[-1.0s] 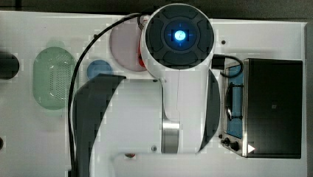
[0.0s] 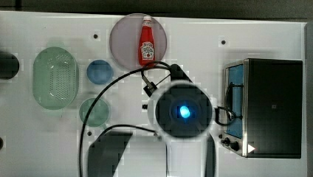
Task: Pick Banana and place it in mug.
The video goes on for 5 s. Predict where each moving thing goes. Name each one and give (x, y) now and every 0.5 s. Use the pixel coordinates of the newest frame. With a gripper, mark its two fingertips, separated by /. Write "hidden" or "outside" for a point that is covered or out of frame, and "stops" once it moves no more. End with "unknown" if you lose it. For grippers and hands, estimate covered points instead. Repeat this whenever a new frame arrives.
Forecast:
yellow banana: hidden hidden hidden (161, 106) hidden hidden hidden hidden hidden hidden (82, 123)
gripper: (172, 120)/(153, 96) (169, 121)/(152, 107) (171, 111)/(154, 99) (169, 109)/(154, 98) (163, 105)/(154, 99) (165, 105)/(156, 99) (171, 105)/(161, 98) (172, 113)/(158, 104) (134, 120)/(122, 111) (85, 123)/(75, 116) (83, 119)/(76, 112)

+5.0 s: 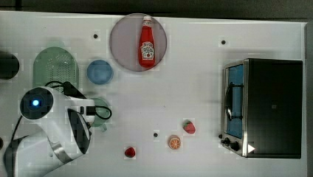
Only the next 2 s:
yellow banana: (82, 123) hidden hidden (102, 117) hidden
gripper: (83, 120)/(75, 113) (94, 111)/(86, 102) (98, 124)/(85, 109) (98, 113)/(82, 95) (112, 113)/(96, 86)

